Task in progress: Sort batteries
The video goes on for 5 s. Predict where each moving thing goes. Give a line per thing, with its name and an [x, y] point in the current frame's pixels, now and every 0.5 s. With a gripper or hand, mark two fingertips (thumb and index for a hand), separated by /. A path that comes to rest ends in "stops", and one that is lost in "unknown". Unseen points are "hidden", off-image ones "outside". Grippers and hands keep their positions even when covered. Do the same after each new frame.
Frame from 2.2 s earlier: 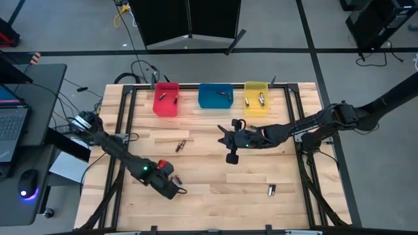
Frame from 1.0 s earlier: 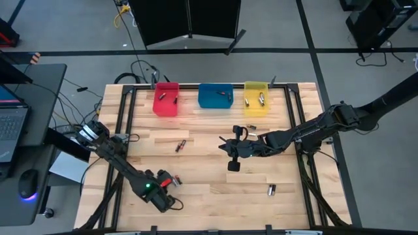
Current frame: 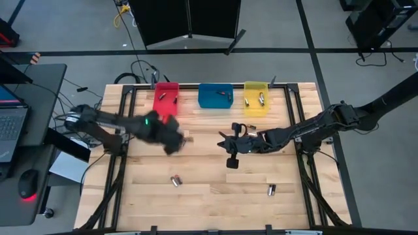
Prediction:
robot's left gripper: [167, 129]/[168, 130] [164, 96]/[165, 97] [167, 97]/[168, 98] [170, 100]/[171, 101] [170, 102]/[171, 103] [168, 96]/[171, 99] [173, 90]/[176, 93] [179, 100]/[182, 104] [181, 104]/[184, 107] stops
robot's right gripper: [218, 145]/[218, 145] [217, 138]/[217, 138] [217, 127]/[217, 127] [217, 126]/[217, 126] [217, 125]/[217, 125] [217, 125]/[217, 125] [222, 131]/[223, 129] [248, 171]/[249, 165] [262, 192]/[267, 175] [265, 199]/[269, 183] [269, 201]/[272, 184]

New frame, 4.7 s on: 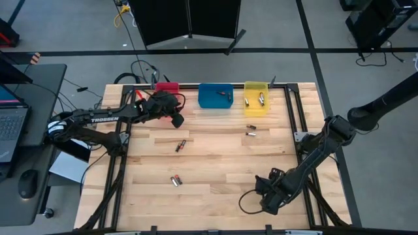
robot's right gripper: [267, 201]/[271, 185] [268, 201]/[272, 184] [270, 199]/[273, 184] [269, 194]/[271, 184] [253, 174]/[256, 164] [242, 129]/[246, 120] [250, 103]/[255, 97] [251, 102]/[255, 96] [250, 103]/[255, 96] [251, 99]/[257, 91] [243, 109]/[243, 108]

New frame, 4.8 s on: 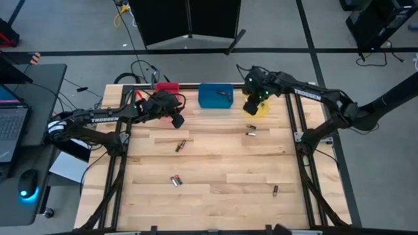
robot's left gripper: [182, 104]/[185, 107] [184, 110]/[186, 114] [179, 130]/[180, 131] [174, 147]/[175, 149] [175, 147]/[179, 153] [174, 146]/[179, 151] [171, 145]/[172, 146] [168, 116]/[169, 117] [166, 101]/[167, 102] [167, 102]/[168, 103] [170, 101]/[171, 101]
robot's right gripper: [249, 102]/[250, 100] [233, 120]/[234, 119] [226, 137]/[226, 136] stops

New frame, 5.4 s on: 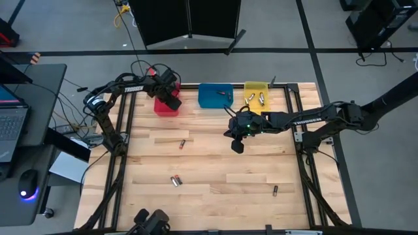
robot's left gripper: [169, 100]/[172, 102] [164, 89]/[167, 92] [176, 93]/[178, 96] [185, 118]/[186, 121] [181, 146]/[182, 149] [177, 172]/[176, 175] [180, 175]/[177, 180] [181, 170]/[177, 175] [184, 169]/[179, 174] [184, 171]/[178, 174] [183, 173]/[178, 174]
robot's right gripper: [224, 136]/[224, 135] [224, 136]/[224, 135] [224, 136]/[224, 135] [224, 142]/[224, 141] [223, 144]/[224, 140] stops

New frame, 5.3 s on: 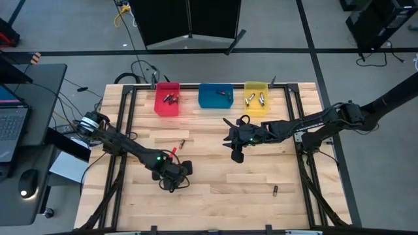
human hand: outside outside outside [192, 231]/[190, 221] [192, 226]/[190, 215] [191, 223]/[188, 212] [190, 221]/[187, 209] [191, 220]/[187, 208] [192, 221]/[187, 210] outside outside
robot's left gripper: [181, 172]/[177, 173] [179, 164]/[178, 165] [192, 131]/[192, 132] [206, 94]/[206, 95] [209, 94]/[209, 95] [209, 94]/[209, 95] [206, 94]/[206, 95] [209, 87]/[209, 90] [218, 78]/[218, 80] [221, 79]/[221, 79] [200, 103]/[200, 103]
robot's right gripper: [223, 145]/[224, 141] [223, 145]/[224, 141] [227, 144]/[228, 140] [228, 140]/[229, 139] [232, 139]/[232, 138] [231, 139]/[232, 138] [232, 137]/[232, 137] [231, 137]/[232, 136] [233, 136]/[234, 134] [237, 139]/[237, 138] [247, 140]/[248, 136]

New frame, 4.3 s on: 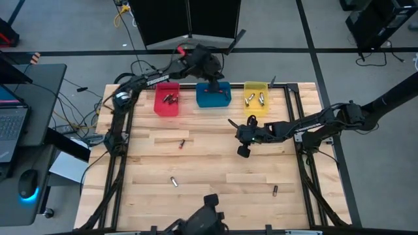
robot's left gripper: [223, 77]/[223, 77] [208, 92]/[208, 92] [194, 110]/[194, 110] [194, 112]/[194, 112] [194, 113]/[194, 113] stops
robot's right gripper: [236, 137]/[236, 137] [244, 138]/[244, 136] [250, 140]/[251, 134] [249, 138]/[251, 131] [249, 137]/[249, 136] [242, 112]/[243, 111] [252, 100]/[253, 99] [252, 104]/[254, 103] [252, 101]/[257, 98] [253, 118]/[253, 118] [253, 148]/[254, 148]

